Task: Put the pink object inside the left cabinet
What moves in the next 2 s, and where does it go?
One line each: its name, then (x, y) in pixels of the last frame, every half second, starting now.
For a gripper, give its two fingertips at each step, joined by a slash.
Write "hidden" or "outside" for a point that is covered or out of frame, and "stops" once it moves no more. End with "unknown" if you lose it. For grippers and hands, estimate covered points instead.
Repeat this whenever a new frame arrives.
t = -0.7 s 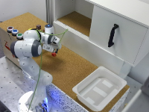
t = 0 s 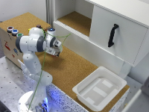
pinkish-red block: (54, 54) (54, 54) (55, 49) (58, 37) (61, 27)
gripper: (58, 53)/(51, 51) (57, 53)/(52, 51) (56, 49)/(53, 48) (59, 35)/(56, 35) (65, 23)/(62, 23)

